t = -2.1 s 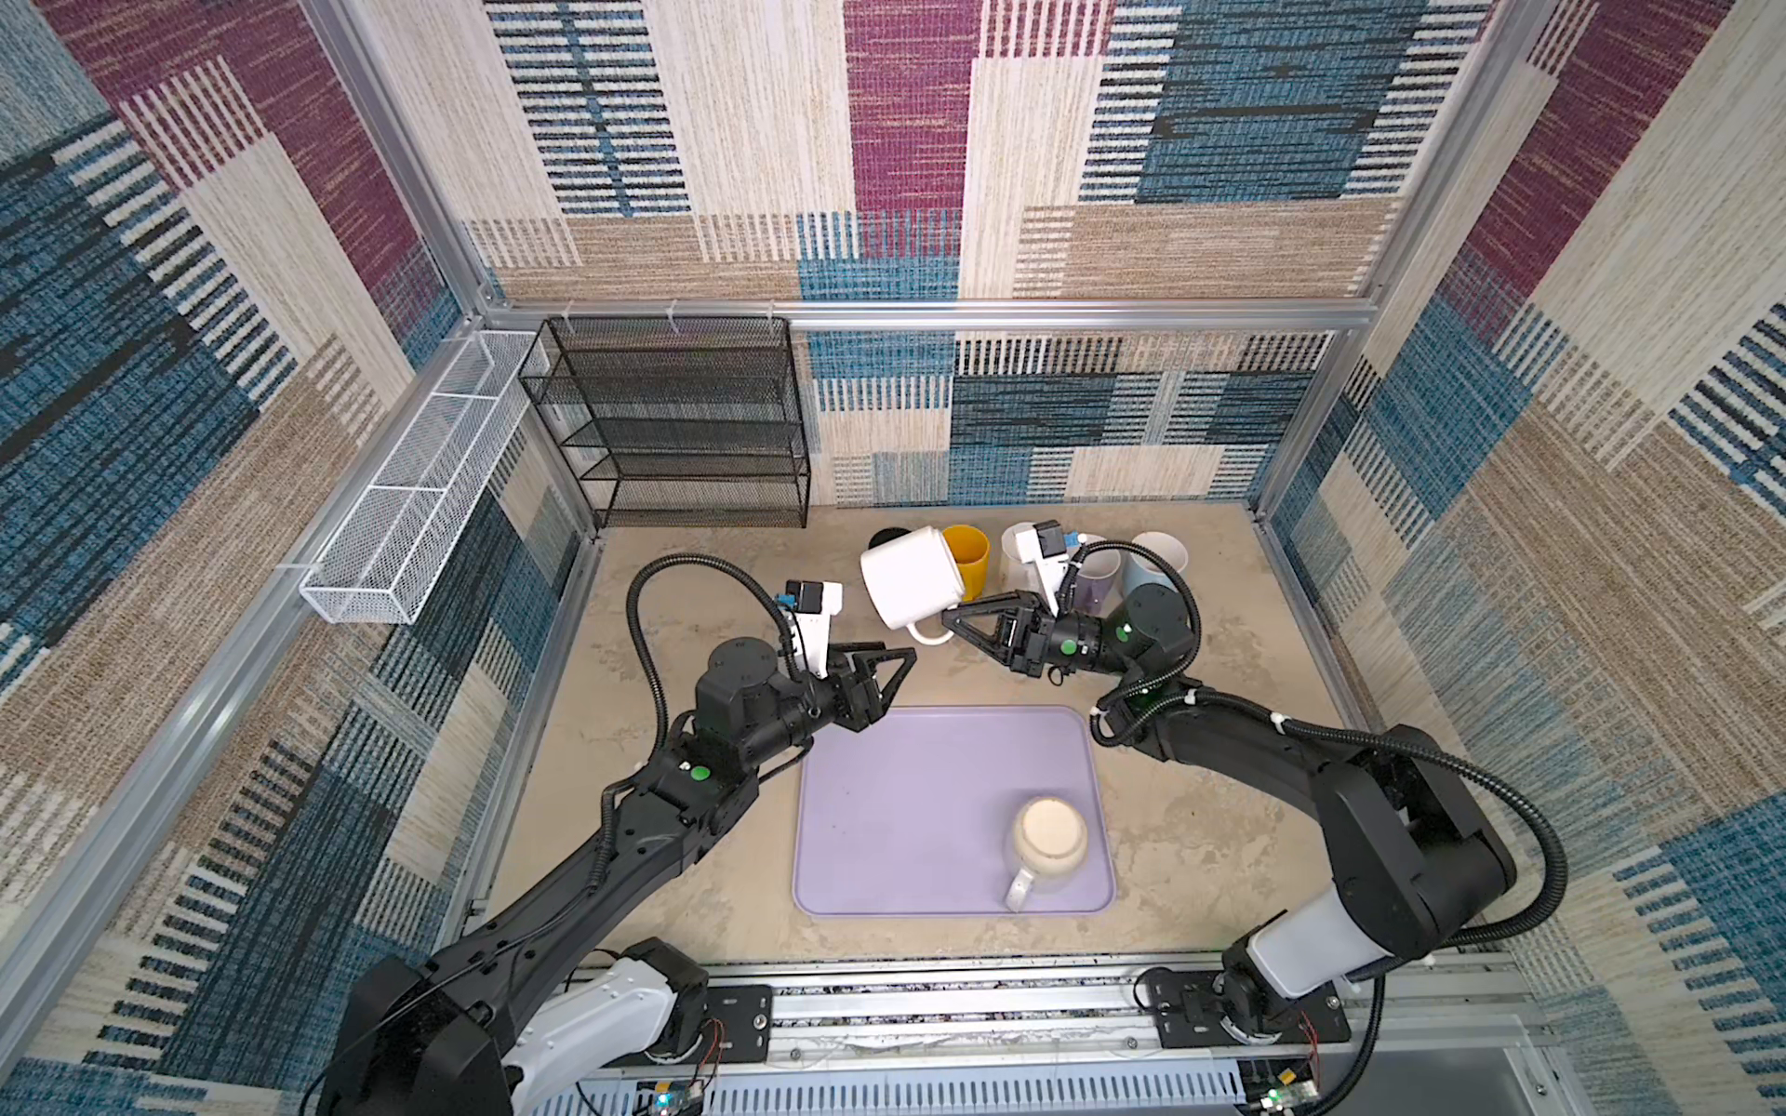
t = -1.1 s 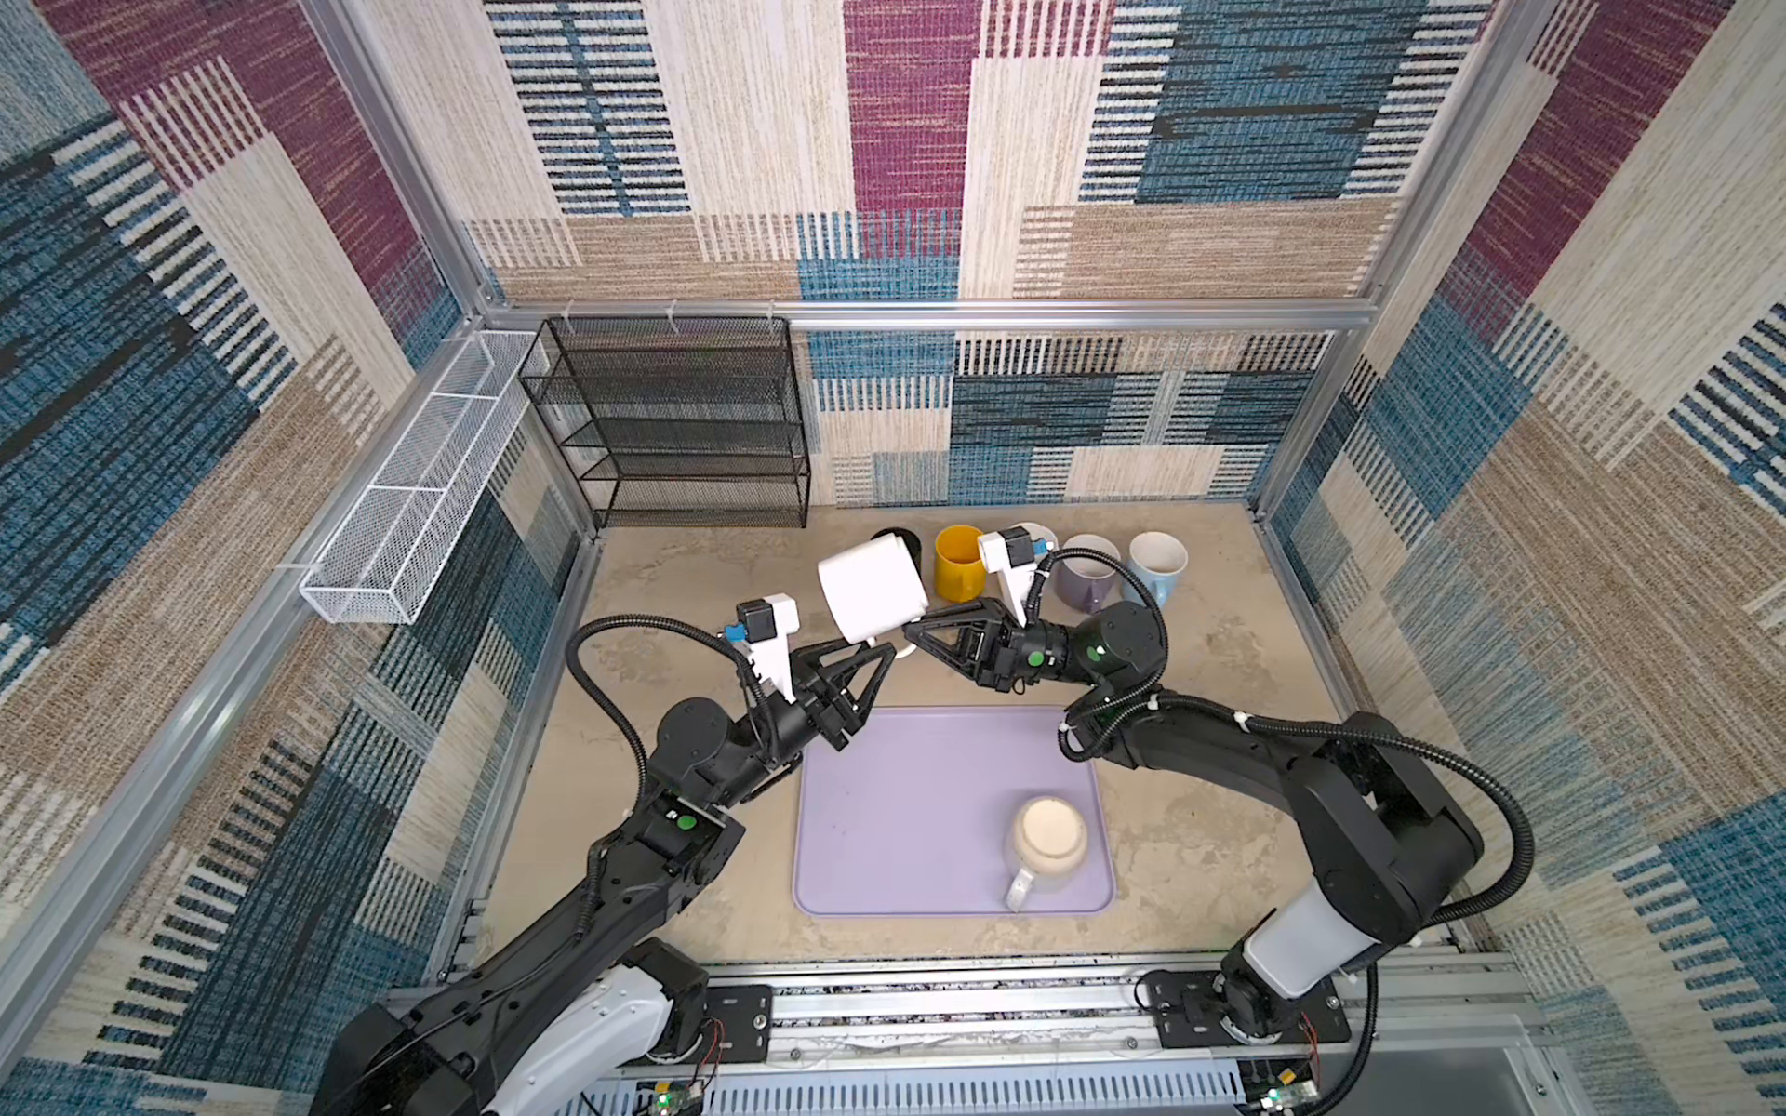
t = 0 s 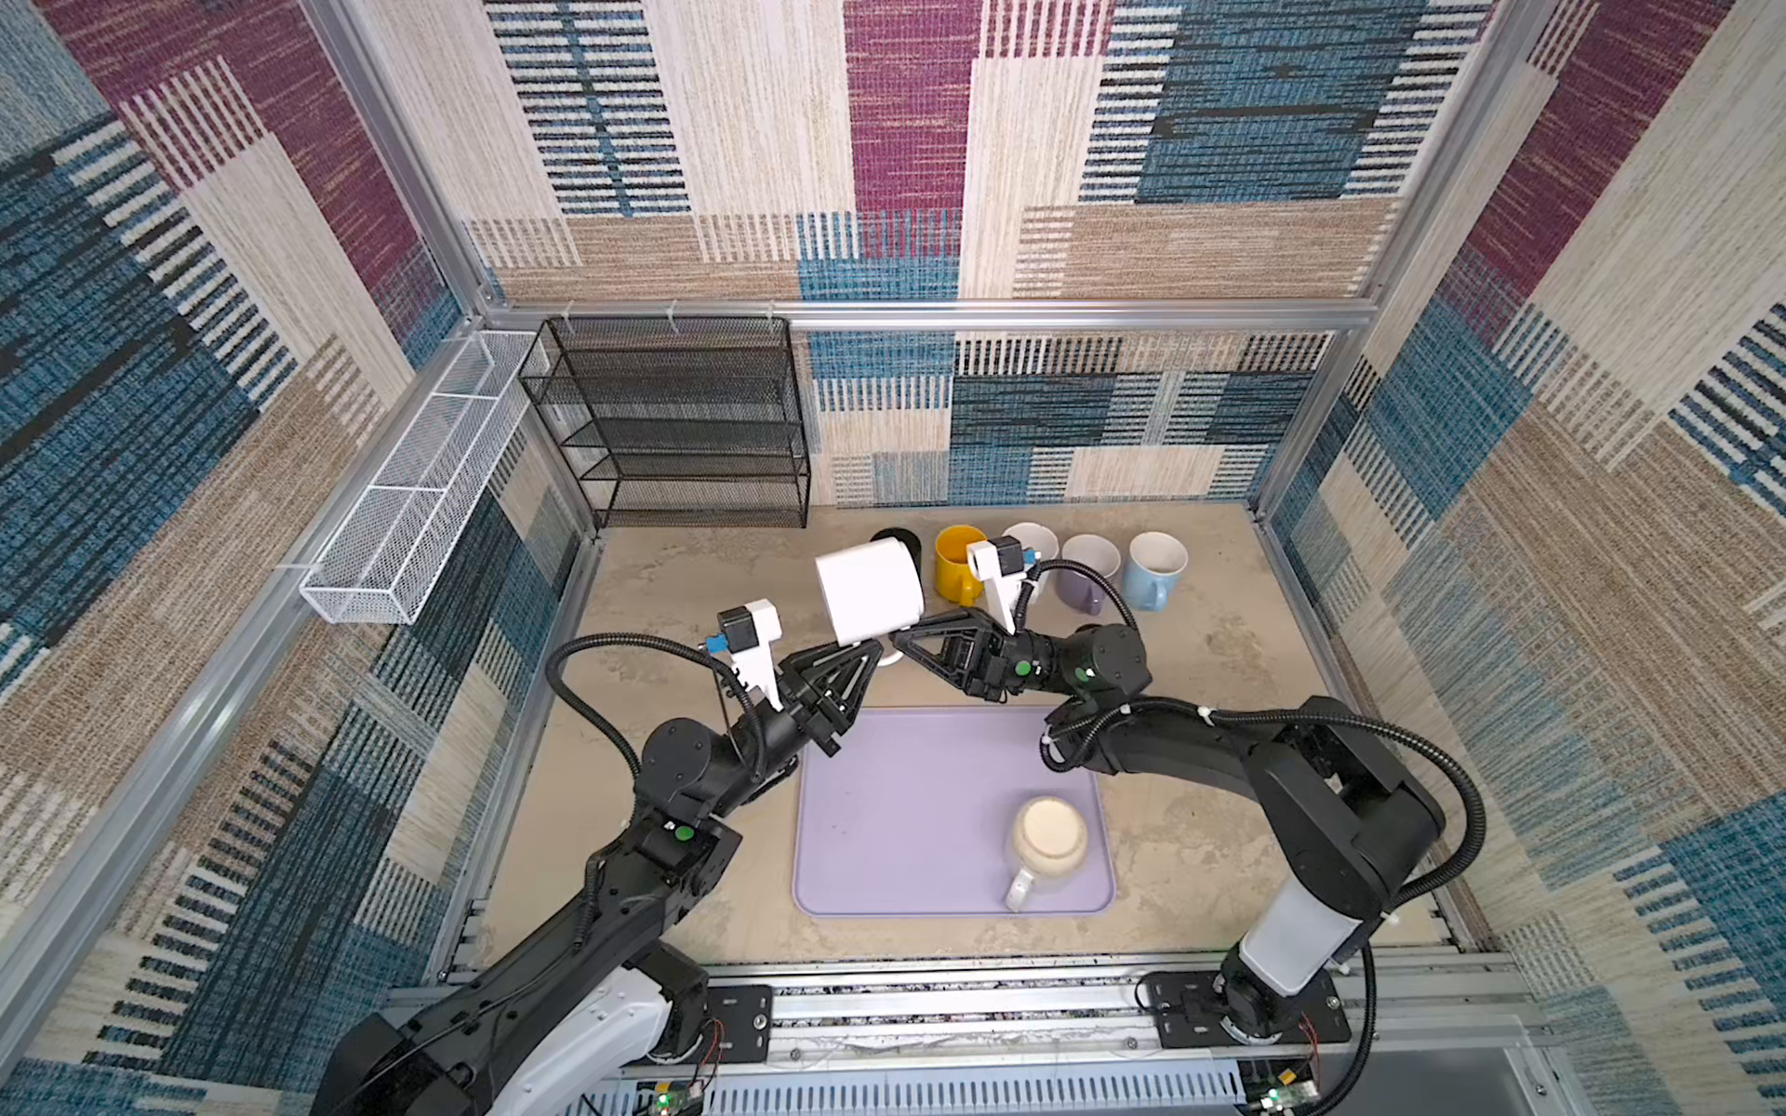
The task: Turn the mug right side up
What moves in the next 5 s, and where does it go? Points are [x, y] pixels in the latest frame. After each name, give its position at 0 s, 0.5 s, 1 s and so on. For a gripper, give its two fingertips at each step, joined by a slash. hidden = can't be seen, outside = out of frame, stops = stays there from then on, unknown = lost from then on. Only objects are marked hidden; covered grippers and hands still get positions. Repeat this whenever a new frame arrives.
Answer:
robot's left gripper: [870, 637]/[880, 645] [874, 639]/[879, 643] [873, 641]/[878, 645] [879, 643]/[883, 648] [878, 643]/[883, 648] [879, 645]/[884, 649] [873, 646]/[879, 649] [867, 649]/[874, 649] [844, 658]/[853, 657] [839, 644]/[848, 644] [836, 617]/[845, 617]
robot's right gripper: [895, 641]/[892, 636] [894, 642]/[890, 637] [894, 644]/[890, 639] [896, 651]/[887, 639] [903, 643]/[895, 632] [911, 643]/[904, 633] [932, 663]/[929, 653] [964, 665]/[966, 656] [975, 676]/[979, 667] [983, 687]/[987, 678] [993, 694]/[998, 685]

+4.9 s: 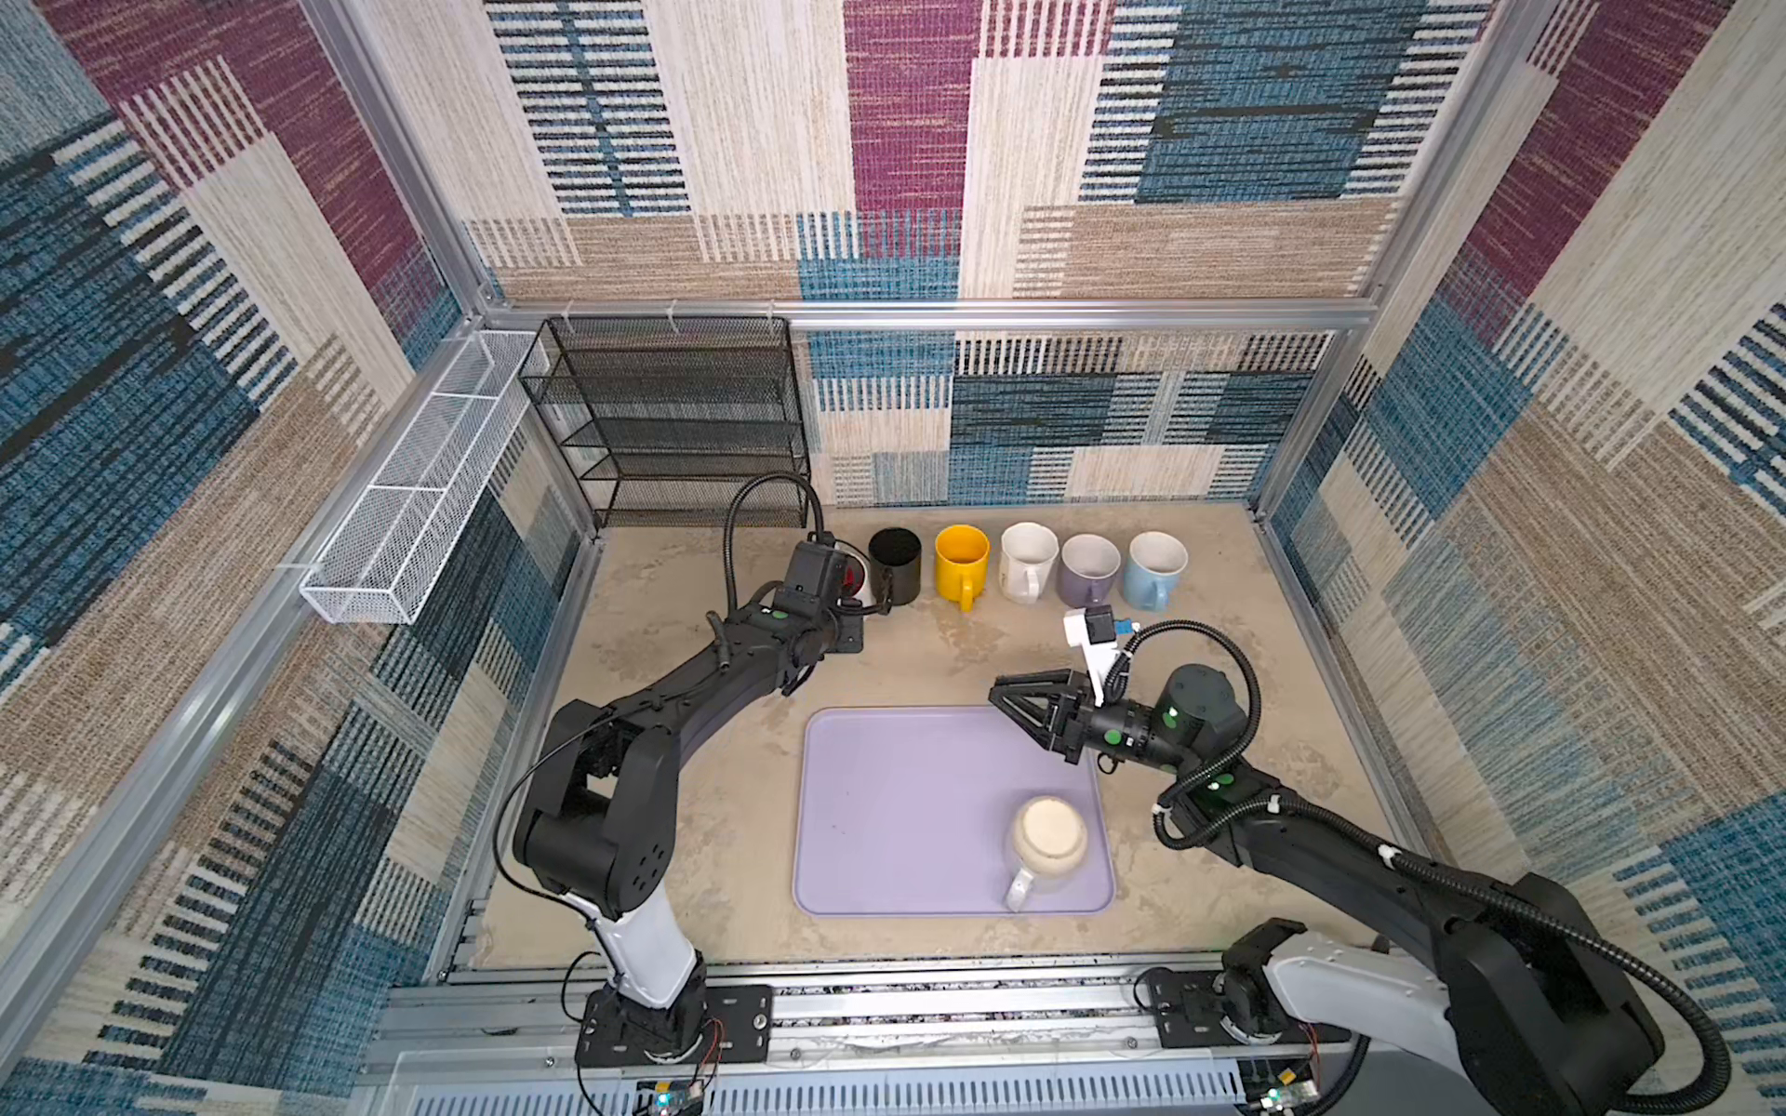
robot's left gripper: [835, 619]/[843, 619] [833, 609]/[841, 609] [831, 611]/[839, 611] [830, 601]/[838, 601] [831, 598]/[839, 598] [832, 599]/[840, 599] [831, 598]/[842, 598] [829, 599]/[850, 599] [822, 598]/[860, 598] [817, 600]/[862, 600] [805, 600]/[852, 599]

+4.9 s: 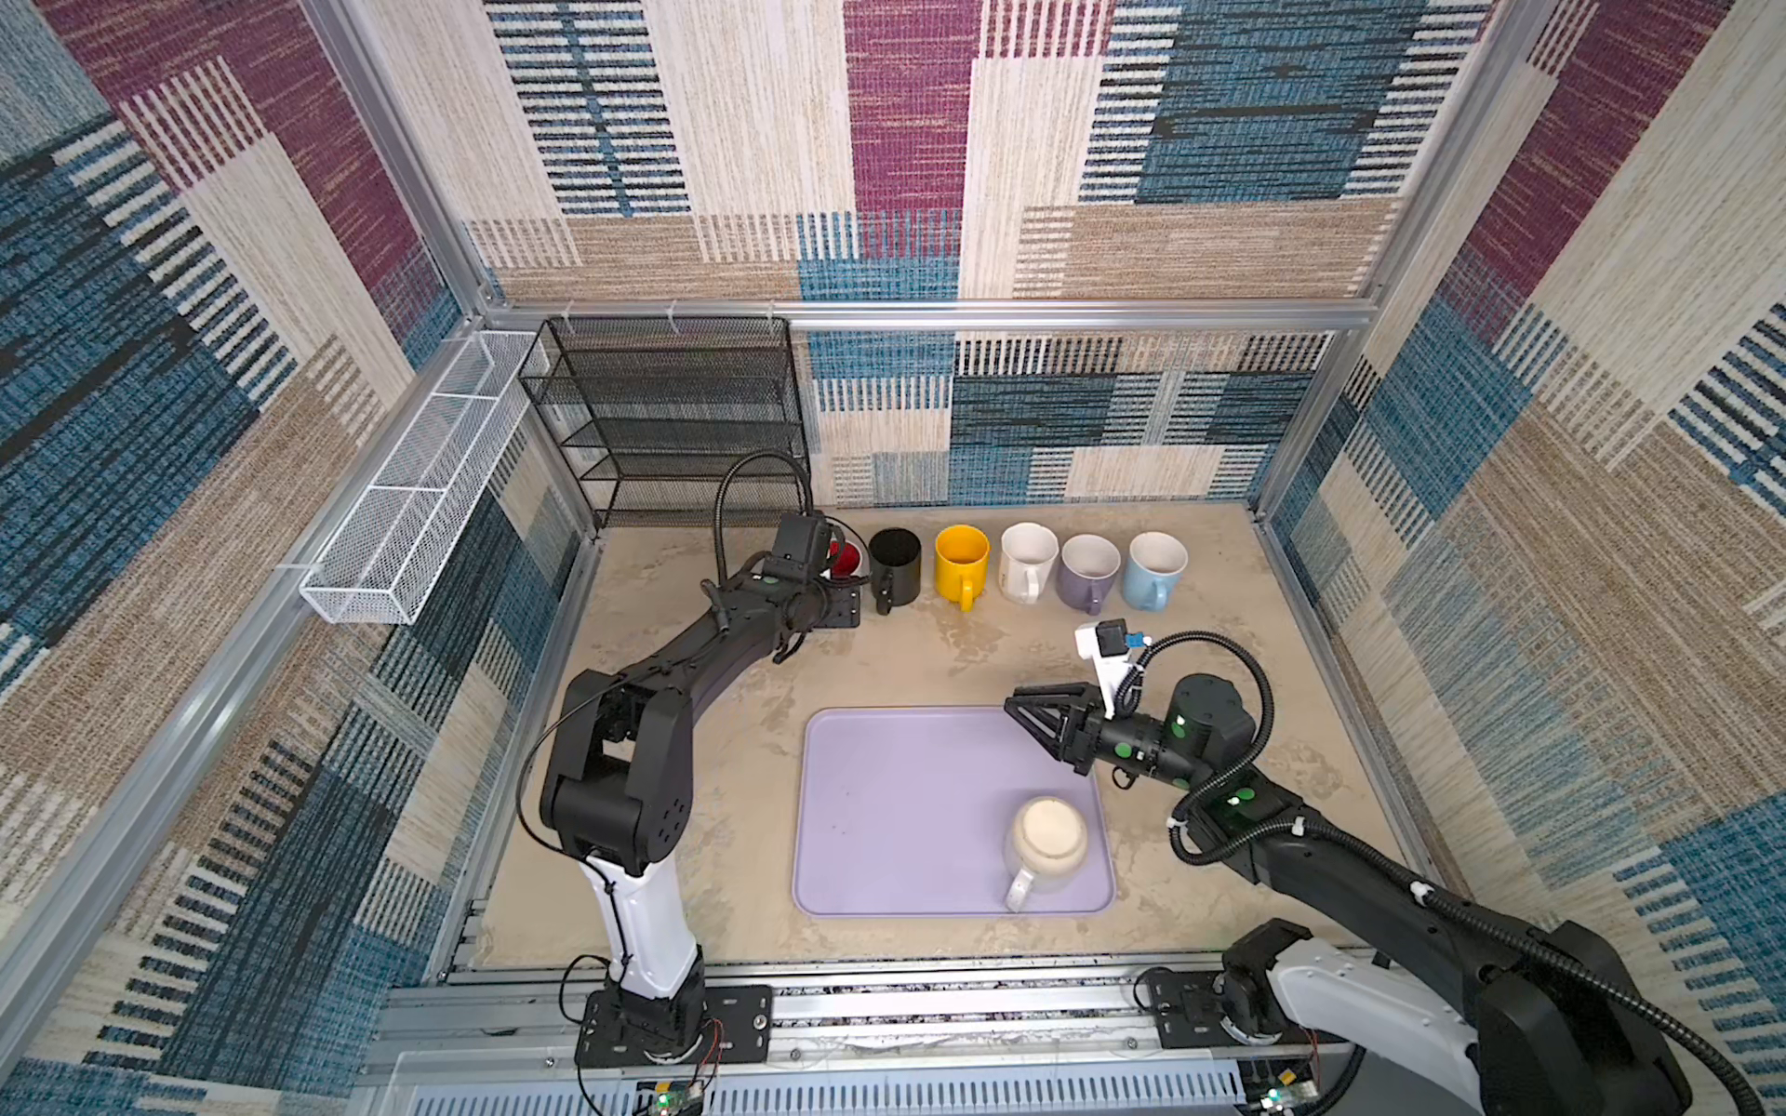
cream mug: [1046, 843] [1046, 843] [1046, 843] [1046, 843] [1046, 843] [1046, 843] [1043, 842] [1038, 840] [1028, 839] [1013, 838] [999, 831]
robot's left gripper: [807, 601]/[854, 601] [807, 598]/[857, 600] [829, 664]/[878, 671] [842, 710]/[891, 722] [838, 720]/[887, 732] [836, 723]/[885, 735] [837, 725]/[886, 736] [838, 723]/[887, 734] [843, 726]/[891, 738] [877, 754]/[922, 773] [896, 799]/[940, 819]
robot's right gripper: [1006, 703]/[1014, 695] [1001, 700]/[1009, 693] [997, 695]/[1005, 689] [1014, 714]/[1029, 710] [1028, 763]/[1058, 760] [1039, 794]/[1076, 795] [1046, 817]/[1089, 823] [1047, 847]/[1088, 856] [1031, 838]/[1064, 847] [1026, 836]/[1052, 842] [1019, 840]/[1041, 843]

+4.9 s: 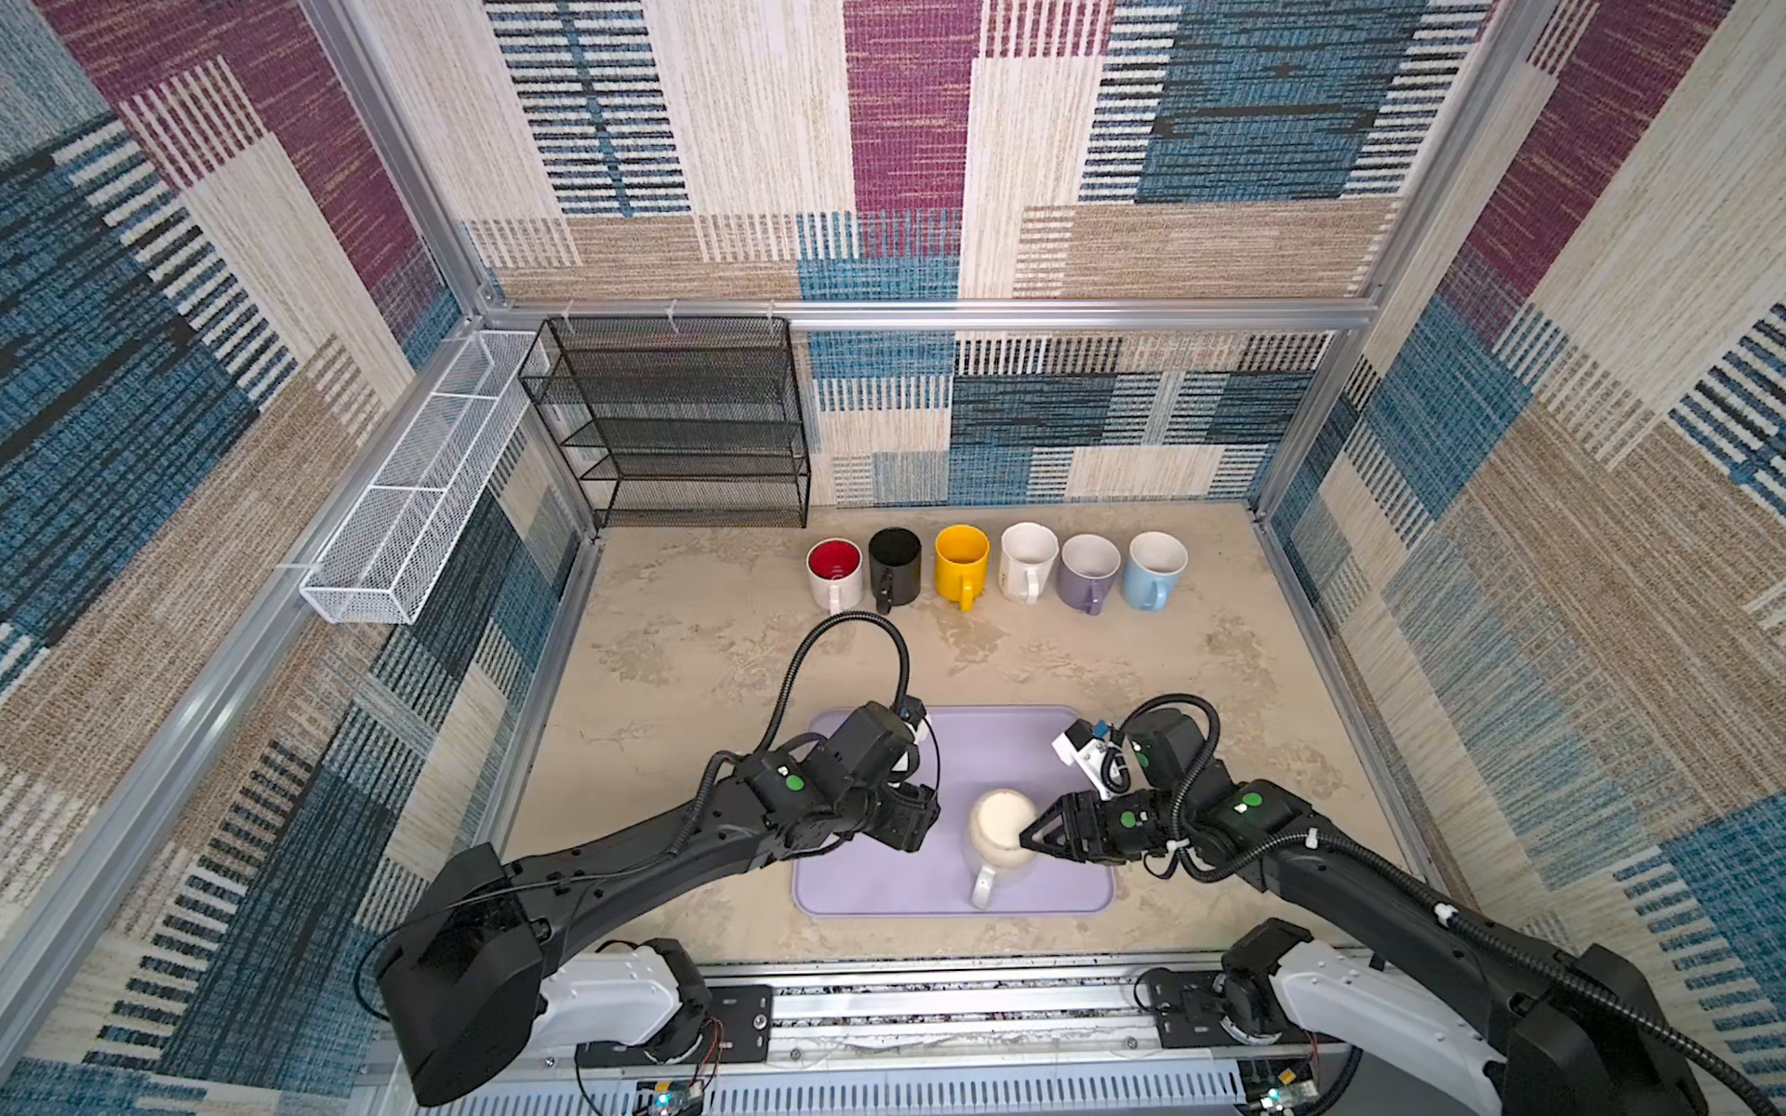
cream mug: [1002, 834] [980, 814] [959, 794] [944, 765] [953, 758] [965, 754] stops
robot's left gripper: [893, 794]/[937, 814] [907, 805]/[950, 825] [892, 807]/[937, 826] [910, 780]/[954, 797] [922, 776]/[965, 792] [947, 781]/[989, 799] [900, 753]/[945, 770] [846, 742]/[892, 756] [832, 748]/[879, 761] stops
robot's right gripper: [1021, 842]/[1043, 845] [1010, 825]/[1029, 827] [986, 788]/[1003, 788] [956, 743]/[975, 739] [971, 705]/[999, 701] [985, 699]/[1015, 695] [995, 730]/[1028, 718] [989, 774]/[1019, 759] [991, 793]/[1016, 778] stops

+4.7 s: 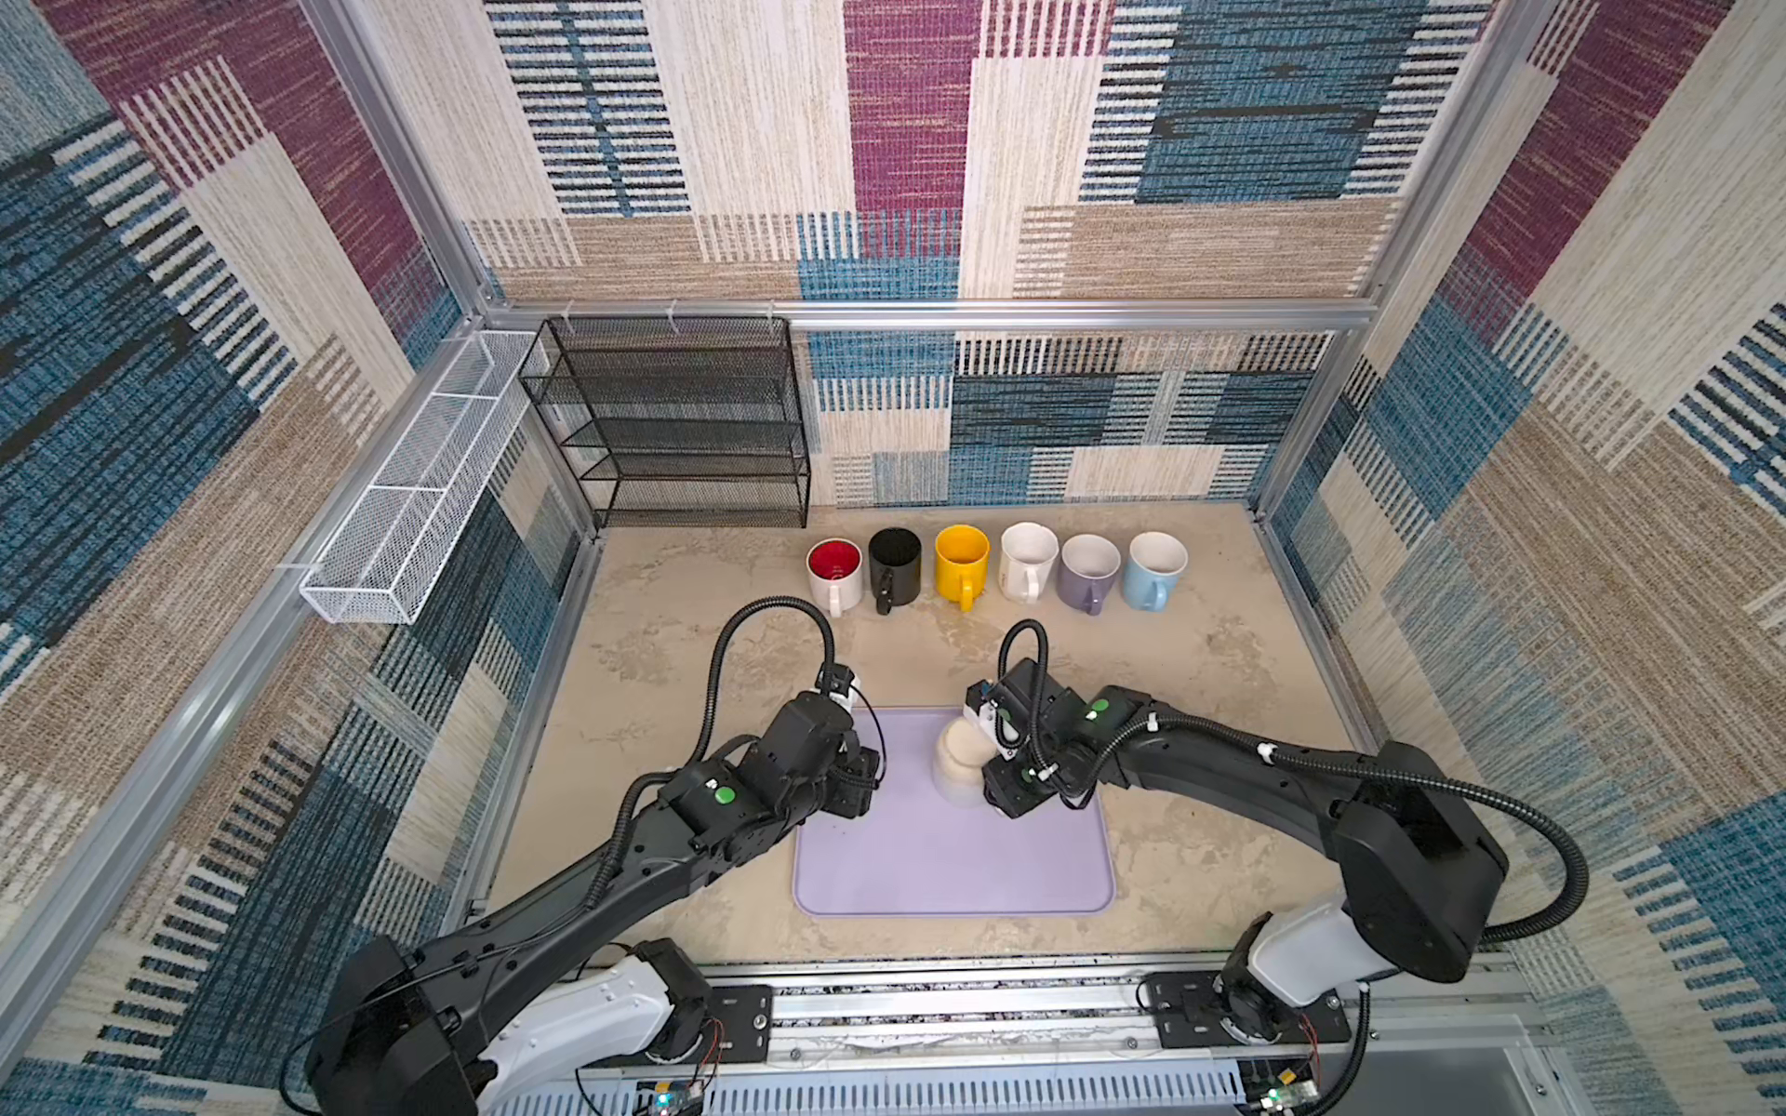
cream mug: [968, 756] [971, 754] [973, 751] [977, 748] [975, 746] [963, 727] [953, 695] [945, 670] [941, 644] stops
robot's left gripper: [829, 749]/[876, 761] [826, 751]/[874, 764] [825, 751]/[872, 764] [825, 749]/[872, 762] [822, 750]/[870, 763] [818, 747]/[865, 759] [816, 755]/[862, 766] [827, 741]/[871, 750] [853, 741]/[892, 751] [874, 736]/[908, 752] [893, 729]/[922, 745]
robot's right gripper: [987, 799]/[1009, 785] [988, 797]/[1008, 785] [990, 793]/[1004, 785] [993, 790]/[1004, 783] [994, 789]/[1006, 782] [980, 766]/[990, 760] [964, 738]/[973, 734] [951, 713]/[959, 711] [945, 690]/[951, 687] stops

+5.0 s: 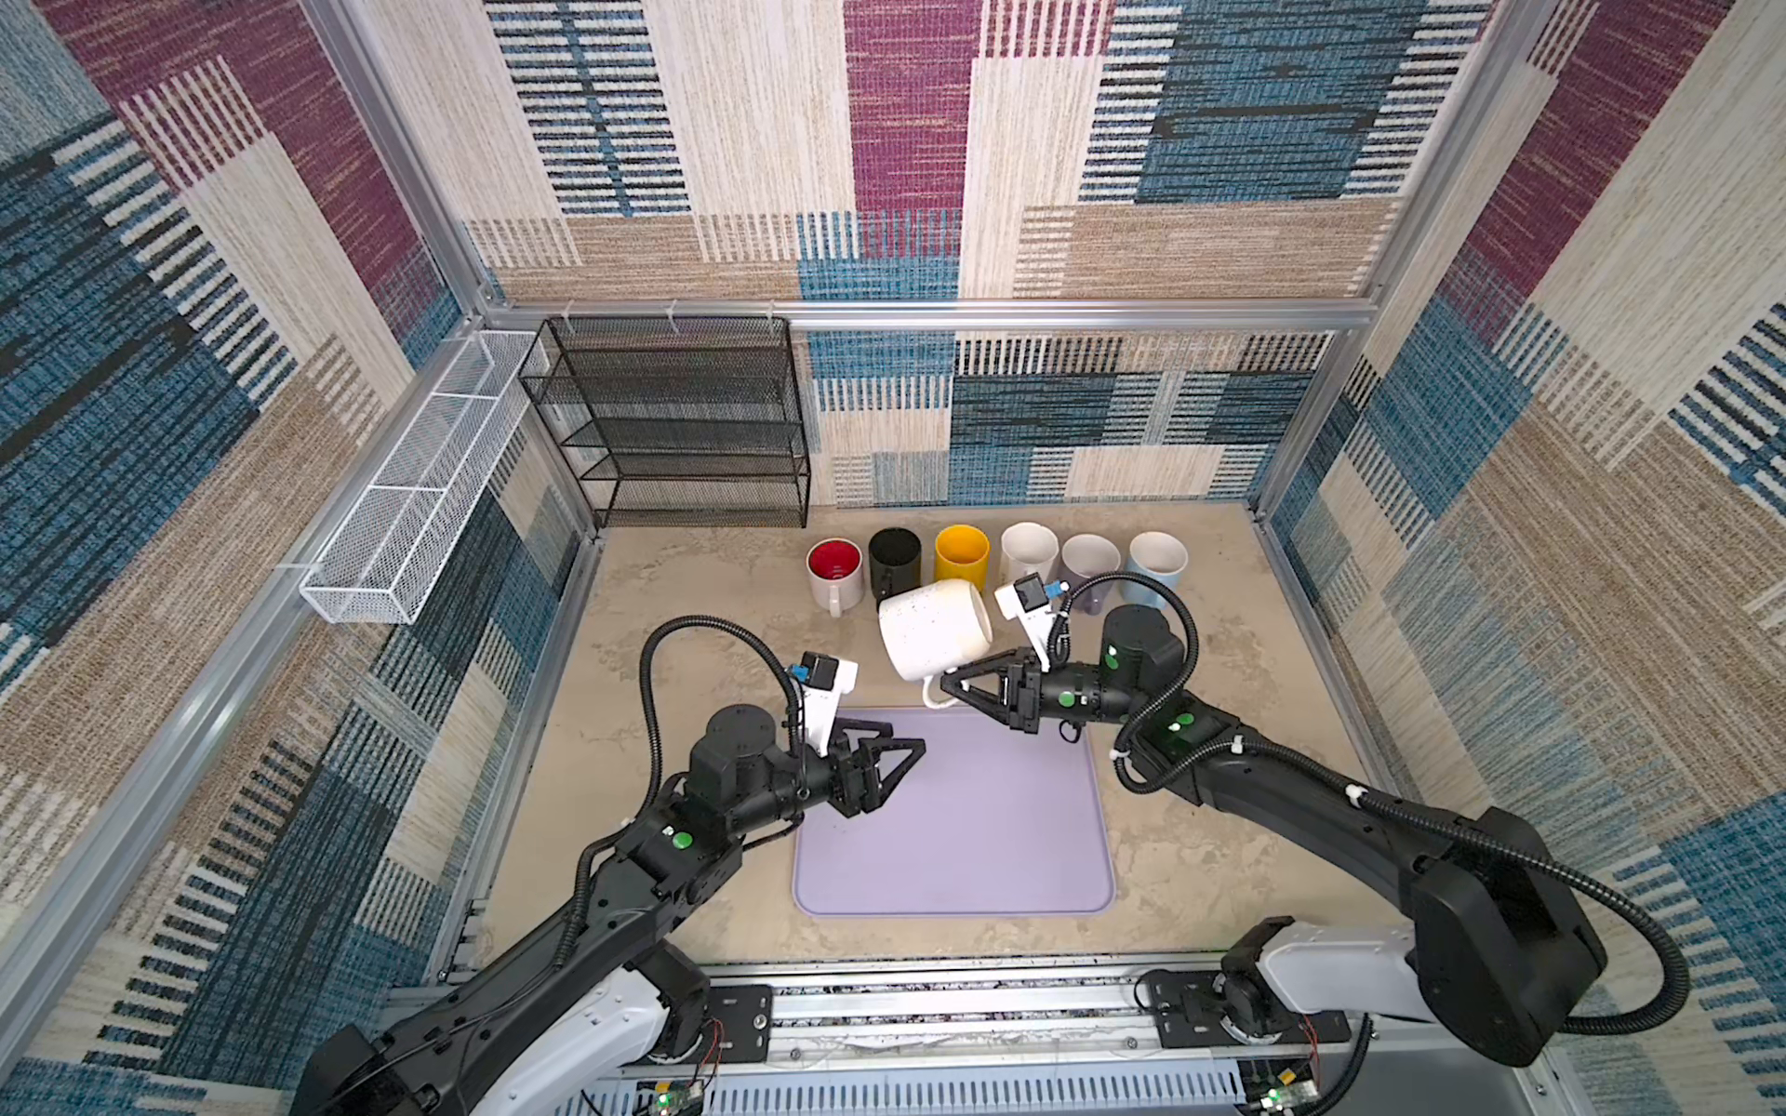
robot's left gripper: [893, 729]/[922, 745] [905, 719]/[931, 737] [914, 713]/[938, 730] stops
robot's right gripper: [942, 682]/[945, 678] [938, 701]/[938, 696] stops

